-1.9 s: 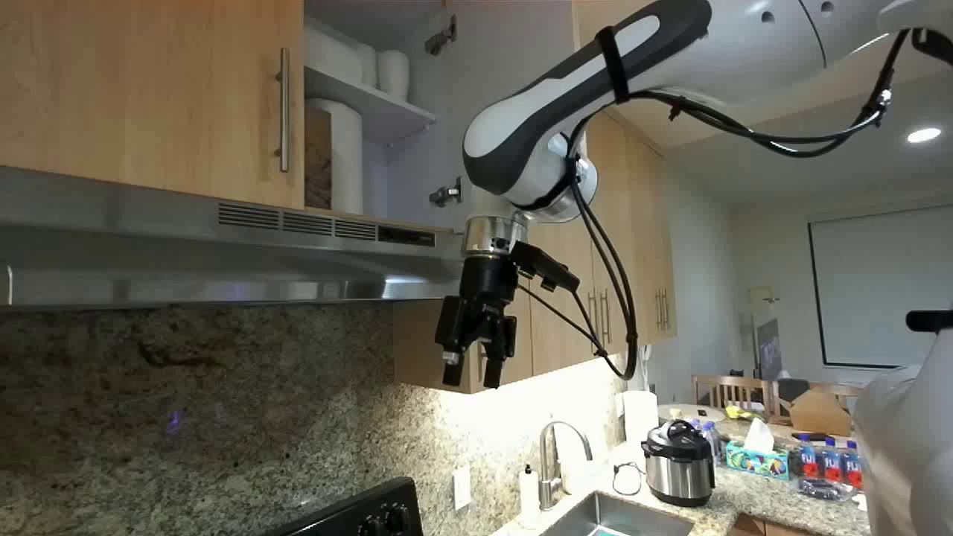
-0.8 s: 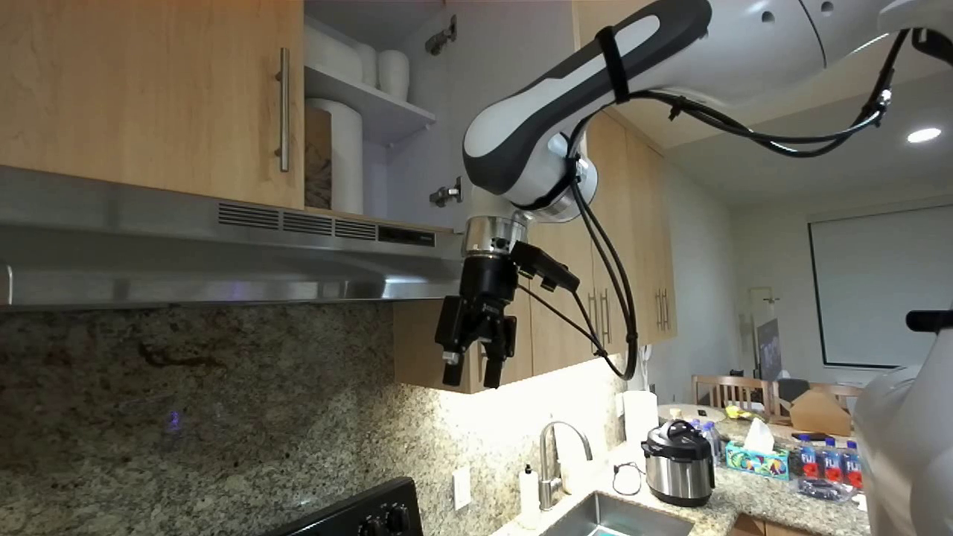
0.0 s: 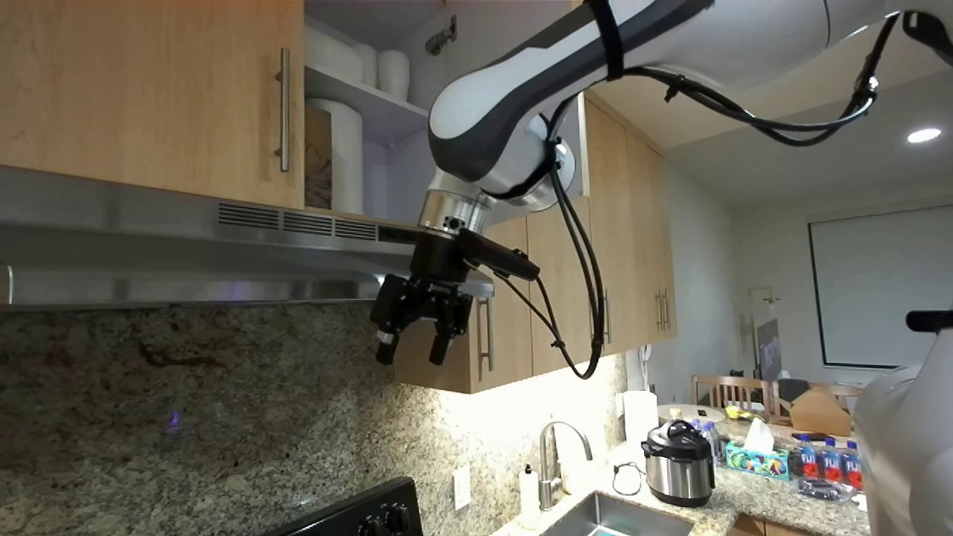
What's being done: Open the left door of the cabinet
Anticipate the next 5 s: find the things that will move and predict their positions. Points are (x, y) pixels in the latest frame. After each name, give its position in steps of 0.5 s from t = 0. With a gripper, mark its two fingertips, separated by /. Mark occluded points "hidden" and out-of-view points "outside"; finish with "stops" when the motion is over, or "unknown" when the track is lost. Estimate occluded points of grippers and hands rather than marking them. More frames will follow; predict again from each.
gripper: (434, 363)/(386, 363) (414, 331)/(358, 336) (389, 271)/(333, 268) (367, 206)/(316, 198) (354, 185)/(308, 177) (353, 183)/(307, 175) (323, 146)/(273, 132) (297, 111)/(251, 94) (302, 110)/(265, 90) (294, 128)/(267, 107) (279, 134)/(255, 113)

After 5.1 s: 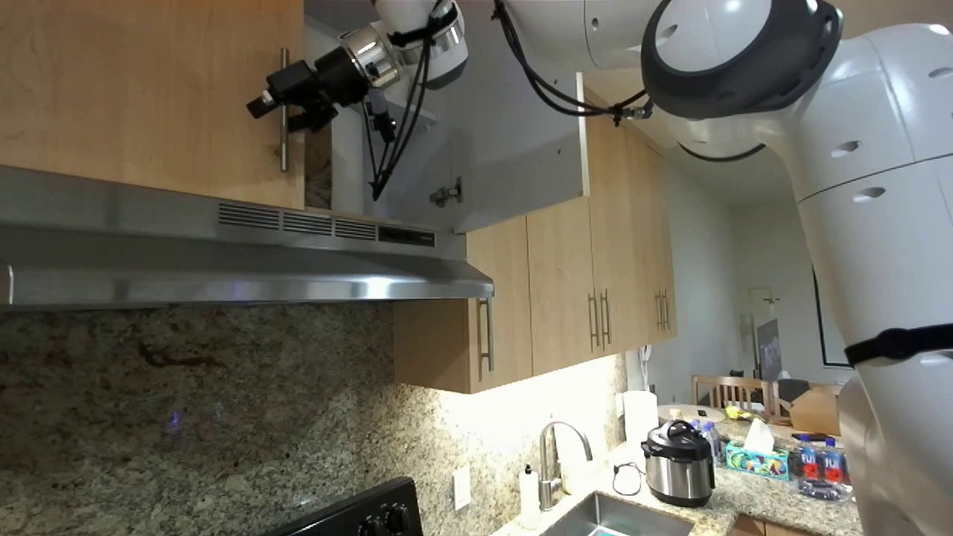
gripper: (277, 135)/(252, 114) (274, 136)/(250, 115) (274, 136)/(250, 117) (275, 135)/(251, 118) (265, 128)/(232, 116) (273, 122)/(230, 113) (276, 116)/(232, 103) (283, 101)/(239, 82) (284, 83)/(241, 58) (280, 63)/(235, 35) (272, 50)/(217, 19)

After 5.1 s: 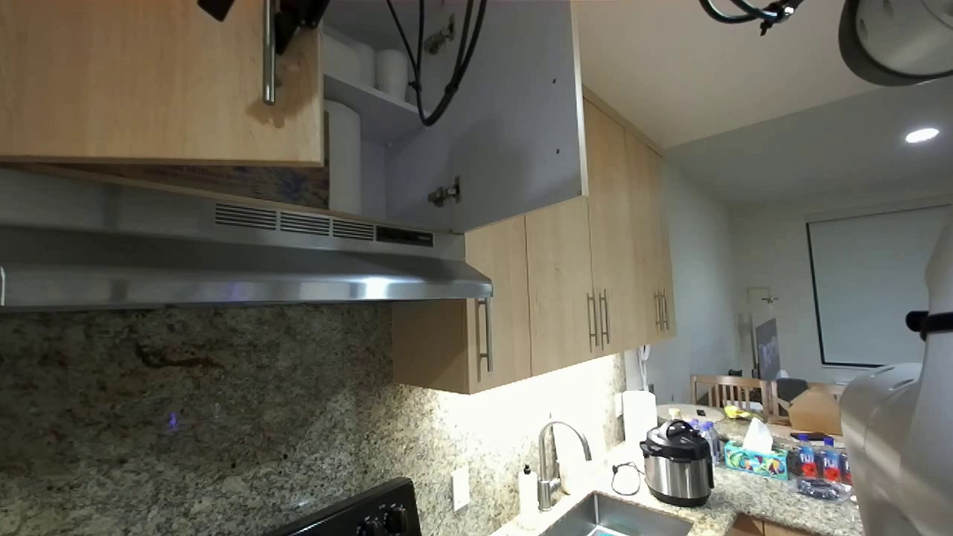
wooden cabinet door with metal handle: (161, 80) (154, 76) (144, 71) (138, 70) (135, 69) (129, 68) (114, 64) (101, 60) (90, 58) stops
gripper: (270, 48)/(212, 15) (249, 21)/outside outside outside outside outside outside outside outside outside outside

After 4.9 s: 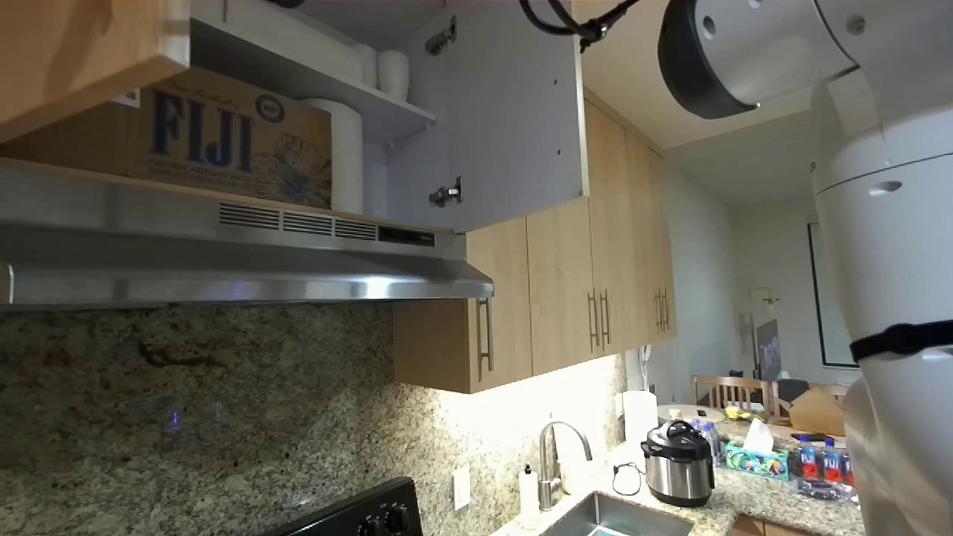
gripper: outside outside outside outside outside outside outside outside outside outside (350, 50)/(279, 22)

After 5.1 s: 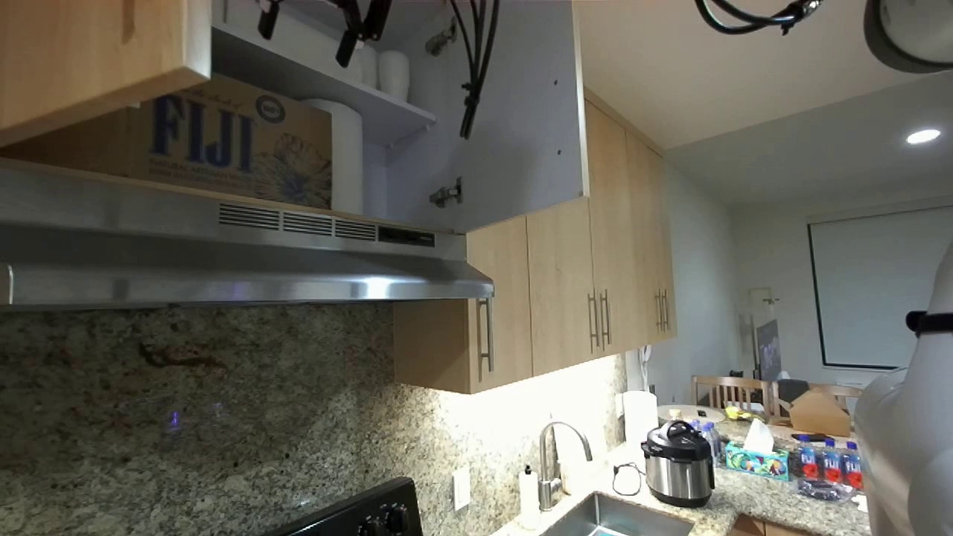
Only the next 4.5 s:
wooden cabinet door with metal handle: (95, 58) (69, 51) (43, 43) (11, 23) hidden hidden hidden hidden hidden hidden
gripper: (340, 61)/(269, 34) (296, 65)/(214, 37) (251, 50)/(151, 15) (209, 47)/(91, 14) (181, 70)/(55, 46) (221, 73)/(112, 47) (317, 123)/(227, 96) (423, 171)/(345, 149) (484, 209)/(425, 188) (487, 214)/(432, 193)

